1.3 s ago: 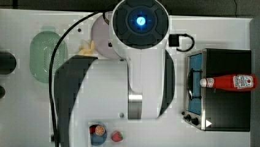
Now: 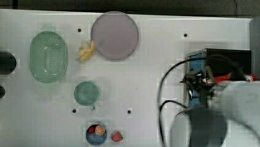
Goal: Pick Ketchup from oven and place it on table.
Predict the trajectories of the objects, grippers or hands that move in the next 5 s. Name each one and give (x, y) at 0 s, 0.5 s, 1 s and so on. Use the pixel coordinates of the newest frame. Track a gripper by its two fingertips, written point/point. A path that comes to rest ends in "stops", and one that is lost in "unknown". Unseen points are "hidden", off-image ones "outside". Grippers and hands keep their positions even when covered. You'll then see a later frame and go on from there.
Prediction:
red ketchup bottle: (231, 82) (231, 82) (231, 82) (231, 83) (232, 83) (233, 83) (231, 76) (225, 71) hidden hidden hidden
gripper: (199, 107)/(188, 82) (229, 105)/(224, 81) (238, 100)/(234, 78) (241, 97)/(241, 76) (243, 97)/(243, 78) (241, 94)/(241, 79) (246, 90)/(244, 74) (209, 70)/(201, 53) (154, 61)/(143, 46) (130, 78)/(119, 66) (137, 88)/(130, 78)

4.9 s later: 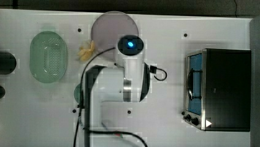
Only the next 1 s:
gripper: (134, 88)/(127, 77) (140, 87)/(134, 76) (142, 95)/(134, 80)

